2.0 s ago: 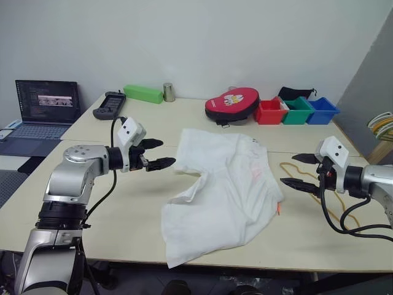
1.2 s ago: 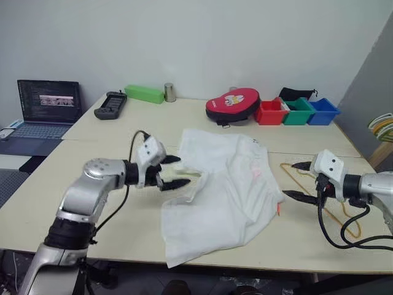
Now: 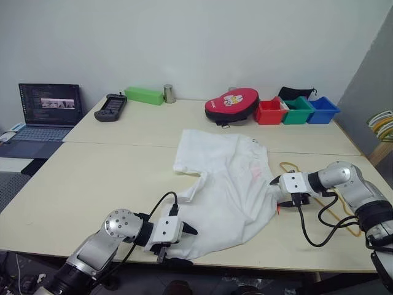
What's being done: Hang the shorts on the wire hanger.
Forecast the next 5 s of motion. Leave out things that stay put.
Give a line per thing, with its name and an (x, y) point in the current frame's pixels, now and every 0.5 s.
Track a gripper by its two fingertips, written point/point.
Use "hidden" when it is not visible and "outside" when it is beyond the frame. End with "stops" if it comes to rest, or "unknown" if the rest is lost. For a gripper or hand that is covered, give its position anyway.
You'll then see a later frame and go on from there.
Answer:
white shorts: (220, 192) (221, 184) (216, 196) (210, 163) (204, 128) (214, 177) (216, 199) (214, 200) (204, 207) (200, 208) (198, 209)
yellow wire hanger: (325, 194) (325, 194) (328, 196) (333, 199) (339, 203) (339, 203) (339, 203) (335, 200) (330, 197) (323, 195) (319, 193)
left gripper: (198, 234)/(193, 264) (186, 222)/(185, 231) (159, 223)/(159, 231) (158, 174)/(159, 176) (147, 146)/(147, 149) (159, 204)/(158, 207) (160, 227)/(157, 233) (163, 223)/(152, 236) (216, 171)/(213, 197) (238, 162)/(242, 186) (244, 166)/(251, 190)
right gripper: (270, 184)/(277, 205) (274, 191)/(276, 194) (275, 209)/(278, 214) (263, 171)/(264, 175) (251, 140)/(252, 143) (269, 210)/(270, 214) (274, 245)/(276, 250) (271, 240)/(274, 255) (309, 179)/(296, 196) (331, 196)/(322, 197) (338, 207)/(333, 209)

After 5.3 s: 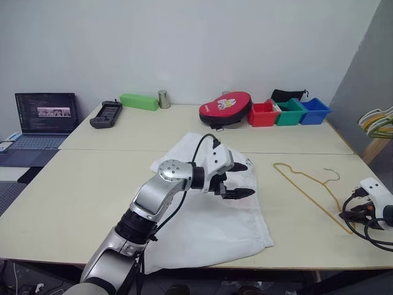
yellow wire hanger: (317, 191) (308, 165) (281, 142) (254, 130) (238, 124) (234, 125) (236, 127) (235, 125) (250, 136) (257, 151) (258, 153)
left gripper: (248, 168)/(255, 192) (235, 144)/(243, 165) (209, 115)/(219, 127) (195, 108)/(203, 124) (196, 125)/(200, 141) (202, 140)/(203, 150) (205, 144)/(206, 149) (207, 143)/(208, 148) (216, 143)/(216, 147) (222, 146)/(221, 151) (225, 146)/(223, 151)
right gripper: (341, 213)/(339, 216) (330, 187)/(330, 190) (303, 161)/(304, 164) (288, 140)/(289, 143) (277, 130)/(278, 133) (273, 130)/(274, 133) (274, 131)/(275, 134) (276, 137)/(274, 150) (281, 140)/(275, 163) (287, 143)/(281, 165) (289, 150)/(287, 159)

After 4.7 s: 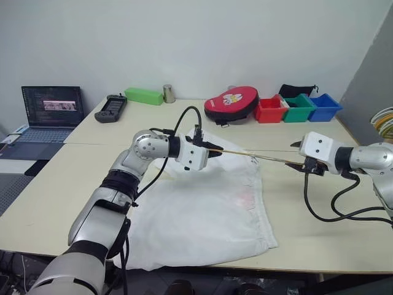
yellow wire hanger: (257, 157) (259, 151) (262, 151) (285, 159) (312, 197) (324, 223) (317, 224) (317, 227) (305, 226) (300, 224) (295, 223)
left gripper: (223, 149)/(222, 154) (225, 144)/(223, 149) (220, 133)/(218, 153) (211, 126)/(212, 158) (205, 146)/(214, 174) (201, 164)/(214, 190) (197, 174)/(210, 200) (197, 173)/(209, 200) stops
right gripper: (290, 145)/(285, 163) (289, 154)/(289, 157) (293, 161)/(292, 164) (312, 182)/(310, 185) (340, 238)/(338, 241) (352, 278)/(350, 282) (340, 283)/(338, 287) (339, 284)/(337, 289) (328, 282)/(326, 286) (321, 279)/(319, 283) (314, 276)/(313, 280)

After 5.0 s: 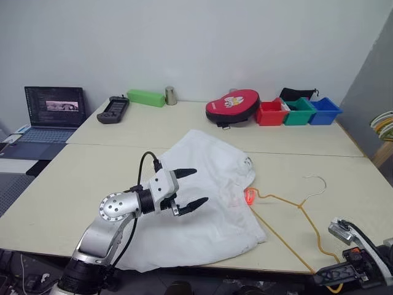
white shorts: (193, 206) (194, 205) (196, 204) (197, 203) (202, 202) (206, 201) (211, 191) (214, 177) (208, 181) (203, 183) (198, 184)
yellow wire hanger: (295, 223) (282, 215) (270, 205) (259, 193) (271, 190) (282, 187) (273, 162) (253, 133) (235, 135) (225, 139) (220, 141)
left gripper: (197, 171)/(208, 199) (196, 171)/(207, 199) (196, 171)/(207, 200) (196, 171)/(207, 200) (198, 169)/(209, 198) (200, 167)/(210, 196) (198, 138)/(207, 168) (194, 93)/(199, 123) (205, 98)/(205, 128) (209, 113)/(205, 140) (208, 125)/(204, 141)
right gripper: (314, 276)/(313, 280) (297, 264)/(295, 268) (280, 248)/(278, 251) (263, 228)/(262, 230) (274, 225)/(273, 227) (284, 221)/(283, 224) (282, 194)/(282, 197) (276, 162)/(276, 165) (266, 155)/(266, 158) (261, 157)/(261, 160) (255, 158)/(255, 161)

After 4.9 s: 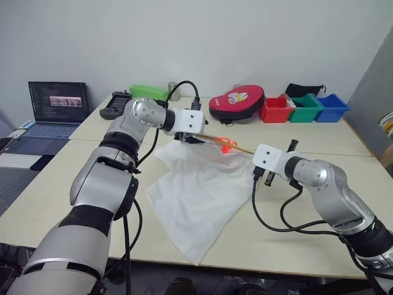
white shorts: (198, 184) (197, 184) (197, 184) (198, 184) (200, 187) (201, 188) (204, 192) (205, 193) (206, 193) (218, 190) (233, 187)
yellow wire hanger: (220, 141) (220, 138) (217, 136) (216, 134) (214, 128) (214, 127) (208, 141) (205, 149) (206, 153) (215, 152) (224, 150)
left gripper: (208, 123)/(204, 142) (205, 131)/(204, 136) (205, 134)/(205, 139) (193, 141)/(195, 144) (190, 141)/(191, 144) (190, 142)/(191, 145) (185, 152)/(186, 155) (182, 156)/(183, 158) (178, 161)/(178, 163) (186, 158)/(186, 160) (198, 152)/(197, 156)
right gripper: (255, 158)/(255, 161) (254, 157)/(254, 160) (253, 149)/(251, 167) (284, 143)/(266, 156) (258, 167)/(245, 177) (245, 170)/(242, 173) (251, 162)/(250, 165) (251, 160)/(251, 162) (250, 158)/(250, 160) (249, 154)/(249, 157) (248, 151)/(248, 153)

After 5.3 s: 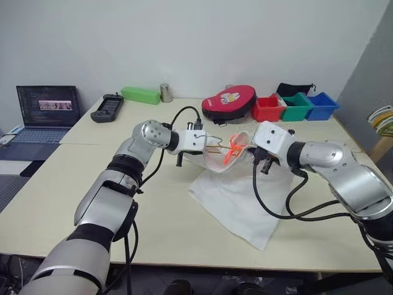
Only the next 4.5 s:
white shorts: (242, 184) (242, 185) (243, 185) (243, 186) (244, 185) (244, 184) (246, 180) (253, 176) (283, 184) (333, 194)
yellow wire hanger: (230, 149) (232, 149) (234, 148) (236, 148) (237, 147) (240, 145) (255, 138) (286, 133) (330, 146) (387, 163)
left gripper: (204, 149)/(204, 153) (206, 148)/(206, 152) (208, 147)/(208, 151) (210, 146)/(210, 150) (214, 142)/(212, 149) (214, 128)/(211, 147) (206, 111)/(209, 139) (212, 103)/(219, 129) (265, 106)/(274, 135) (314, 107)/(327, 141)
right gripper: (247, 149)/(248, 151) (252, 151)/(253, 157) (255, 151)/(257, 162) (258, 151)/(260, 163) (260, 153)/(260, 157) (264, 155)/(264, 159) (276, 158)/(276, 161) (297, 161)/(297, 165) (333, 176)/(332, 180) (375, 192)/(373, 196)

